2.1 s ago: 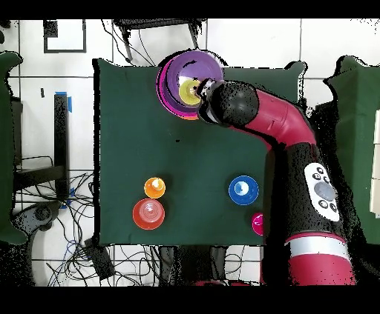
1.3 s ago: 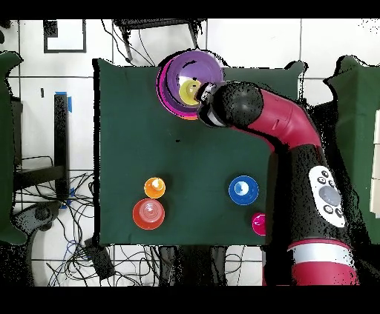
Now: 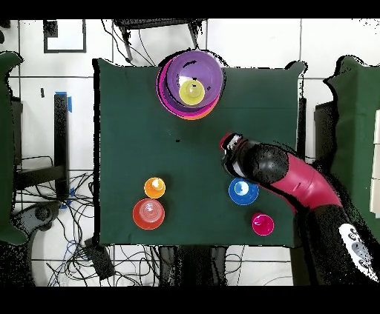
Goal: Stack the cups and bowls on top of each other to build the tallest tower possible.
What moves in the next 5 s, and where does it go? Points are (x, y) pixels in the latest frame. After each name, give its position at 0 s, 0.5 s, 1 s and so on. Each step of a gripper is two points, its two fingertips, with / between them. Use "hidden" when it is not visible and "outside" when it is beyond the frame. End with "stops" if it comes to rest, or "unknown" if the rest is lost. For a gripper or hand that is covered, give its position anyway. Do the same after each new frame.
gripper: (230, 139)/(239, 147) (230, 155)/(239, 162) (228, 167)/(237, 174) (230, 173)/(239, 180) (232, 174)/(241, 180) (236, 172)/(245, 178) (236, 174)/(244, 181) (235, 181)/(244, 188) (235, 185)/(244, 192) (231, 188)/(239, 195) (230, 189)/(238, 196)

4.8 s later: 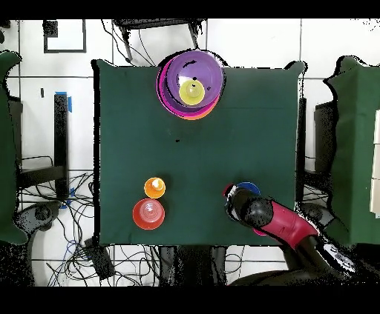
blue cup: (246, 197) (245, 198) (239, 203) (237, 204) (237, 203) (241, 201) (246, 197) (249, 193) (247, 186) (235, 179) hidden
gripper: (231, 188)/(239, 195) (226, 192)/(234, 198) (225, 193)/(231, 197) (224, 194)/(230, 197) (225, 193)/(231, 197) (231, 191)/(233, 192) (237, 190)/(237, 190) (237, 189)/(237, 189) (236, 181)/(236, 181) (222, 177)/(222, 177) (207, 165)/(207, 165)

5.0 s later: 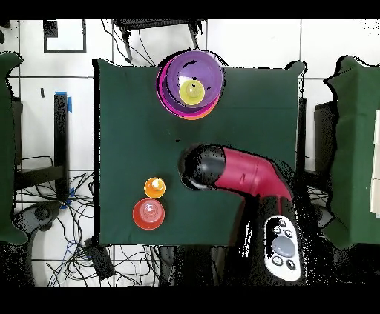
blue cup: hidden (223, 148) (223, 128) (208, 116) (200, 109) (195, 106) (190, 104) (184, 99) (180, 94) stops
gripper: (208, 167)/(208, 167) (209, 141)/(209, 141) (207, 120)/(207, 120) (194, 111)/(194, 111) (188, 108)/(188, 108) (183, 105)/(183, 105) (179, 105)/(179, 105) (177, 97)/(177, 97) (170, 91)/(170, 91) (168, 95)/(168, 95) (170, 96)/(170, 96)

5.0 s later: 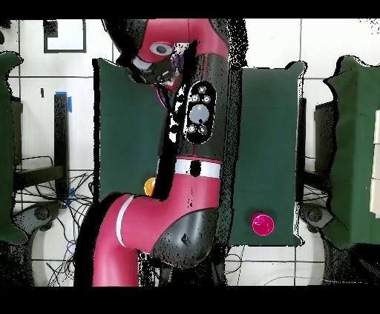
gripper: (170, 96)/(170, 96) (169, 96)/(169, 96) (170, 96)/(170, 96) (174, 94)/(174, 94) (176, 91)/(176, 91) (175, 86)/(175, 86) (174, 84)/(174, 84) (170, 81)/(181, 87) (172, 79)/(183, 85) stops

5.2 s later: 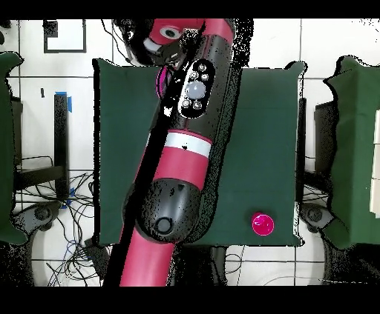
gripper: (174, 74)/(185, 80) (184, 70)/(194, 77) (183, 69)/(193, 76) (183, 69)/(193, 76) (183, 69)/(193, 76) (183, 69)/(193, 76) (183, 66)/(193, 73) (184, 61)/(194, 69) (184, 59)/(195, 67) (182, 66)/(192, 75) (183, 70)/(193, 78)

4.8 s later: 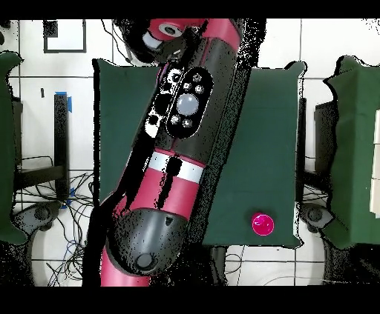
gripper: (181, 67)/(191, 75) (183, 72)/(194, 81) (181, 72)/(191, 82) (180, 69)/(189, 79) (185, 70)/(194, 80) (184, 74)/(193, 84) (184, 75)/(193, 85) (182, 67)/(192, 76) (178, 62)/(188, 71) (177, 65)/(186, 74) (181, 67)/(190, 75)

